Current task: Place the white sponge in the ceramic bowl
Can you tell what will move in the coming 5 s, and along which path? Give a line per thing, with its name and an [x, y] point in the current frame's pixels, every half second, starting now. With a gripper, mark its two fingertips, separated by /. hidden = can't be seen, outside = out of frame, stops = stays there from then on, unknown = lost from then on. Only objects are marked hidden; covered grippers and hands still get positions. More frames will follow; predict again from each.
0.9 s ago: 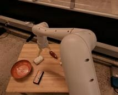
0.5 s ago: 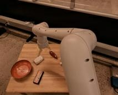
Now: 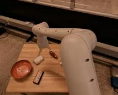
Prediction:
robot's right gripper: [39, 57]/[49, 51] [39, 57]/[49, 51] [39, 57]/[49, 51] [39, 57]/[49, 51] [35, 57]/[45, 51] [34, 59]/[43, 52] [35, 60]/[44, 54] [35, 61]/[44, 55] [37, 61]/[42, 57] [39, 59]/[40, 58] [39, 58]/[40, 58]

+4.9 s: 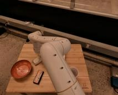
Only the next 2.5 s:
white sponge: [38, 61] [38, 58] [37, 55] [29, 59] [25, 62] [20, 66]
robot's right gripper: [39, 58]/[40, 58] [40, 56]/[41, 56] [39, 53]/[40, 53] [31, 56]/[32, 55] [26, 60]/[28, 58] [20, 66]/[27, 59]

